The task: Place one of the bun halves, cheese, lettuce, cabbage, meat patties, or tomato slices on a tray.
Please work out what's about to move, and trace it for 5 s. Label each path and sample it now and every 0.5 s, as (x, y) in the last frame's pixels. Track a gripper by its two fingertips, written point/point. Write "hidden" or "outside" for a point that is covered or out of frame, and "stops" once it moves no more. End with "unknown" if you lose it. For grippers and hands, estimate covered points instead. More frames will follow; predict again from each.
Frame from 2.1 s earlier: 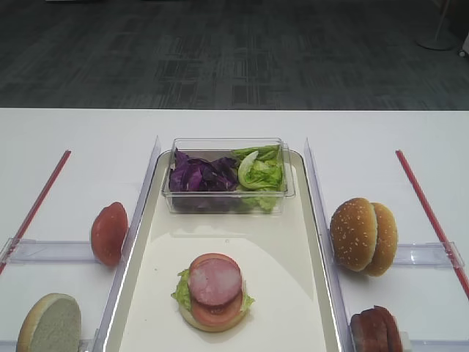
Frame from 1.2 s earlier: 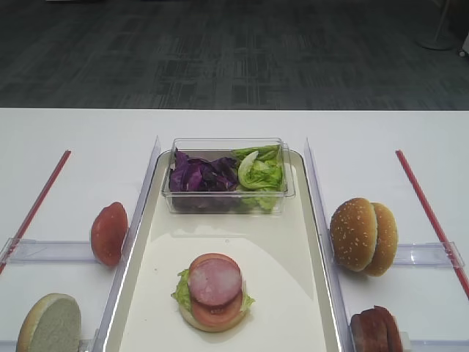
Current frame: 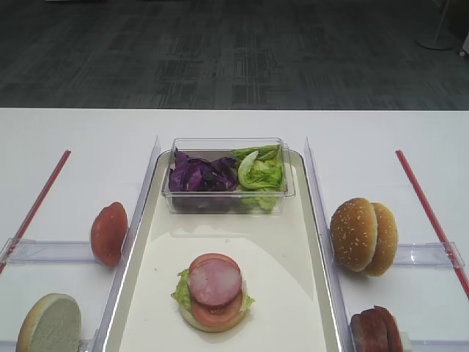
robot's left gripper: outside outside outside outside (6, 141)/(42, 158) (91, 120)/(123, 132) (151, 124)/(180, 131) (179, 139)/(205, 145) (186, 149)/(209, 156) (191, 162)/(212, 169) (193, 175)/(213, 181)

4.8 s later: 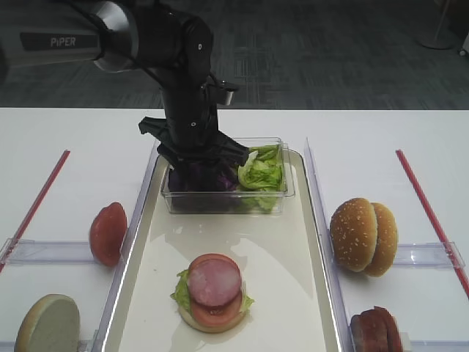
purple cabbage leaf: (195, 177) (195, 177) (194, 178) (194, 179) (193, 177) (193, 173) (192, 166) (191, 151) (195, 136) (190, 126) (189, 169)
robot's left gripper: (190, 175)/(211, 182) (195, 173)/(212, 178) (189, 171)/(206, 177) (189, 176)/(204, 182) (195, 177)/(198, 179) (196, 164)/(199, 165) (196, 152)/(200, 153) (197, 138)/(200, 139) (202, 128)/(205, 129) (197, 114)/(201, 115) (196, 132)/(200, 133)

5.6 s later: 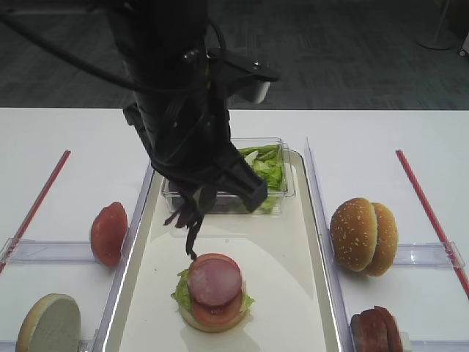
purple cabbage leaf: (188, 221) (181, 256) (182, 268) (191, 262) (194, 269) (196, 275) (200, 274) (205, 275) (200, 273) (204, 277) (208, 278)
robot's left gripper: (201, 206)/(205, 208) (190, 251)/(193, 254) (200, 249)/(204, 252) (204, 242)/(207, 245) (209, 255)/(213, 258) (212, 271)/(215, 274) (222, 266)/(225, 269) (230, 272)/(233, 275) (214, 263)/(217, 266) (226, 276)/(228, 279) (222, 272)/(232, 283)

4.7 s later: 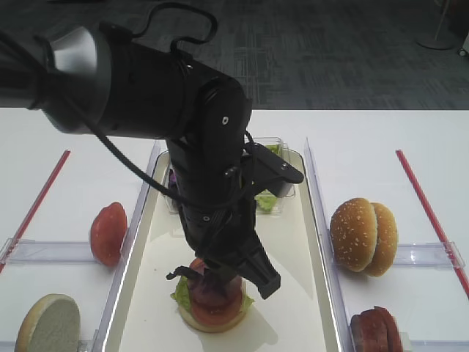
robot's left gripper: (226, 276)/(229, 279) (217, 265)/(236, 288) (203, 258)/(228, 288) (201, 226)/(228, 250) (156, 208)/(186, 223) (104, 185)/(135, 193) (51, 173)/(84, 176) (16, 137)/(50, 140) outside/(20, 137) outside outside

